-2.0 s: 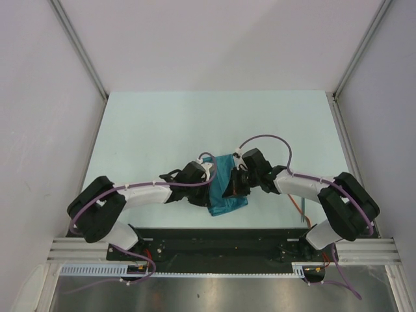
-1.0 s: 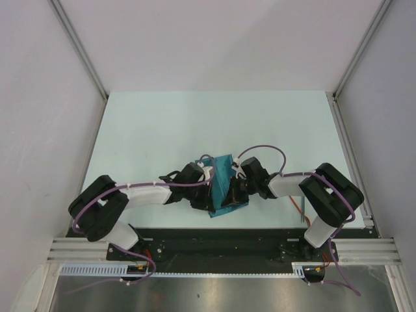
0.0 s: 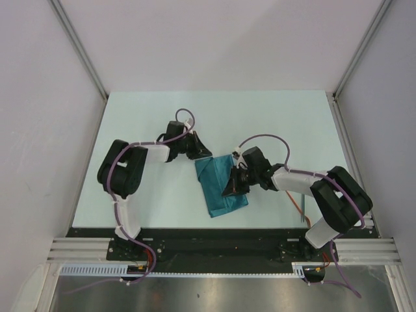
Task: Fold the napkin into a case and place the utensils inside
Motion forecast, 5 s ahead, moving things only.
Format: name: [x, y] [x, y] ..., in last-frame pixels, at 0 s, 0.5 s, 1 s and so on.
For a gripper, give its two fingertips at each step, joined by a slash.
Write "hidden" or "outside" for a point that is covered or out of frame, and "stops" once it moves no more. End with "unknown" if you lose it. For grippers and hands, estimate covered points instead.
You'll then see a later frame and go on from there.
robot's left gripper: [211, 154]/[211, 154] [211, 146]/[214, 145] [233, 153]/[248, 157] [232, 199]/[248, 208] [237, 201]/[246, 205] [240, 203]/[240, 203] [229, 202]/[229, 202] [225, 200]/[225, 200] [220, 200]/[220, 200] [219, 201]/[219, 201] [216, 202]/[227, 206]
robot's right gripper: [222, 195]/[222, 195] [228, 189]/[229, 189] [260, 178]/[272, 185] [274, 176]/[287, 187] [269, 178]/[281, 188] [258, 177]/[270, 185] [239, 176]/[251, 184] [229, 177]/[240, 184] [222, 180]/[232, 186] [220, 181]/[226, 185] [223, 182]/[224, 182]

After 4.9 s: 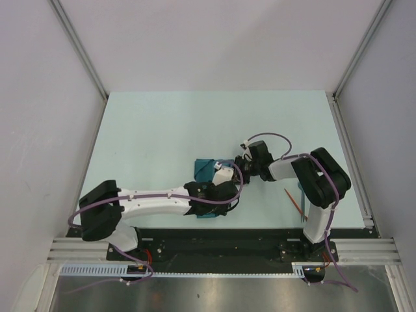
robot's left gripper: [216, 203]/[225, 206] [210, 162]/[210, 162] [205, 165]/[205, 165] [210, 162]/[210, 162] [211, 164]/[211, 164] [200, 157]/[200, 157] [199, 180]/[199, 180] [202, 179]/[202, 179] [202, 183]/[202, 183] [199, 185]/[199, 185] [191, 185]/[195, 183]
robot's right gripper: [223, 182]/[224, 182] [223, 182]/[223, 182] [223, 182]/[223, 182] [215, 178]/[215, 178] [213, 181]/[213, 181] [214, 181]/[214, 181] [211, 182]/[211, 182] [211, 181]/[211, 181] [208, 180]/[212, 180] [202, 174]/[208, 175] [197, 176]/[204, 177]

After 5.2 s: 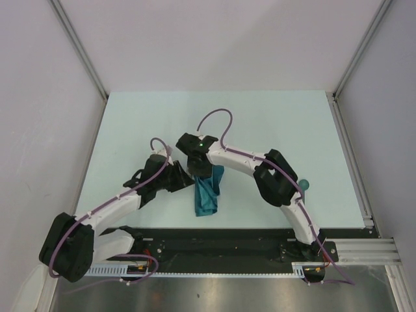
robot's left gripper: [189, 183]/[194, 182] [197, 175]/[204, 173] [206, 169]/[214, 168] [209, 177]/[212, 177] [207, 177]/[208, 177] [205, 177]/[205, 177] [205, 176]/[205, 176] [204, 176]/[204, 176] [201, 175]/[201, 175] [196, 176]/[197, 176] [182, 162]/[193, 157]
robot's right gripper: [194, 177]/[204, 177] [203, 164]/[218, 167] [229, 168]/[238, 171] [226, 179]/[232, 181] [223, 186]/[227, 188] [223, 192]/[231, 197] [217, 181]/[222, 184] [220, 170]/[221, 170] [212, 165]/[212, 165] [205, 167]/[205, 167] [204, 167]/[204, 167]

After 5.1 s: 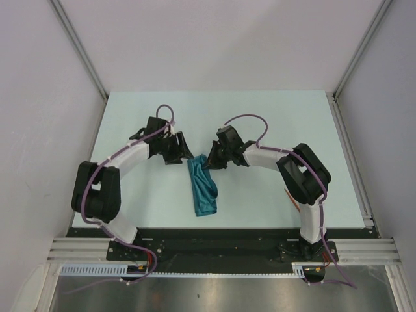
robot's left gripper: [183, 162]/[193, 158] [191, 159]/[191, 159] [194, 157]/[194, 157] [195, 155]/[195, 155] [193, 159]/[197, 157] [190, 158]/[197, 155] [194, 159]/[194, 159] stops
robot's right gripper: [203, 167]/[203, 167] [203, 167]/[203, 167] [202, 167]/[202, 167] [197, 167]/[197, 167] [196, 170]/[196, 170] [196, 169]/[196, 169] [194, 170]/[194, 170] [195, 171]/[202, 172] [190, 168]/[198, 169] [191, 169]/[197, 169] [195, 168]/[195, 168]

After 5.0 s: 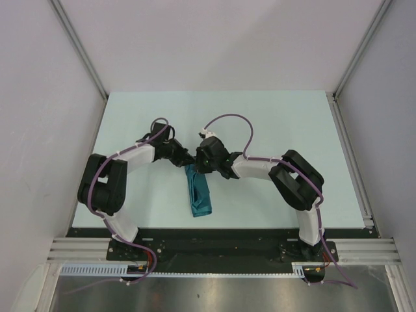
robot's left gripper: [197, 161]/[197, 161] [195, 162]/[199, 157] [186, 153]/[201, 144] [186, 162]/[200, 152] [194, 158]/[198, 156] [191, 161]/[200, 155] [193, 164]/[199, 160] [198, 162]/[198, 162] stops

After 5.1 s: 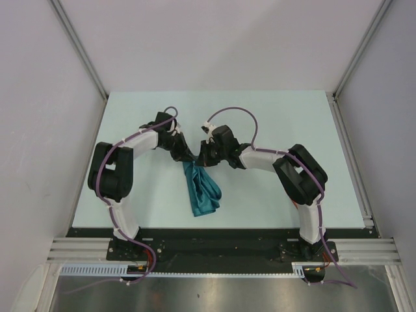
robot's left gripper: [197, 161]/[197, 161] [182, 151]/[186, 149] [186, 163]/[192, 162] [185, 164]/[191, 164] [188, 163]/[188, 163] [190, 165]/[190, 165] [192, 166]/[192, 166] [188, 164]/[188, 164] stops
robot's right gripper: [196, 165]/[196, 165] [196, 165]/[196, 165] [198, 162]/[198, 162] [198, 163]/[198, 163] [197, 163]/[197, 163] [192, 169]/[192, 169] [190, 168]/[190, 168] [188, 168]/[189, 169] [189, 169]/[192, 170] [192, 165]/[194, 166] [187, 168]/[187, 168]

